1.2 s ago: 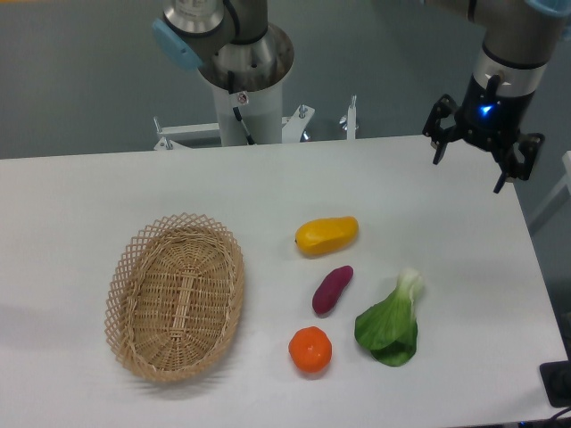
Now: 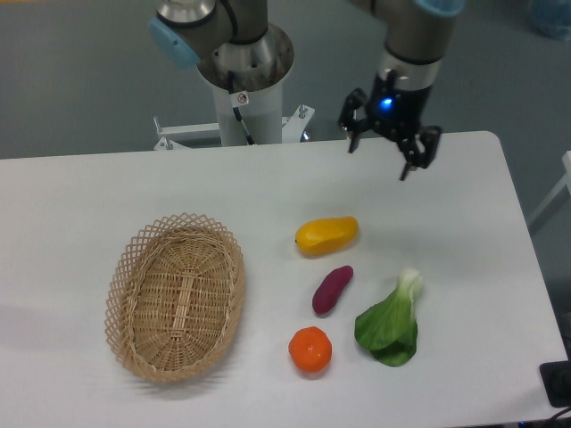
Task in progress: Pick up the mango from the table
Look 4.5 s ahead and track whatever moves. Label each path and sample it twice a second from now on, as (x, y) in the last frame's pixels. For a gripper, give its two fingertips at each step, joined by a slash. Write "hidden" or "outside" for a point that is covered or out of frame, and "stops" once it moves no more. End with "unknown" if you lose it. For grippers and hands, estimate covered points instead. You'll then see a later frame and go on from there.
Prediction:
gripper: (401, 175)/(353, 150) (355, 206)/(316, 177) (346, 232)/(316, 198) (340, 248)/(312, 215) (336, 247)/(309, 214) (333, 247)/(305, 215) (334, 248)/(308, 218) (334, 248)/(307, 218) (330, 245)/(311, 224) (340, 246)/(321, 227)

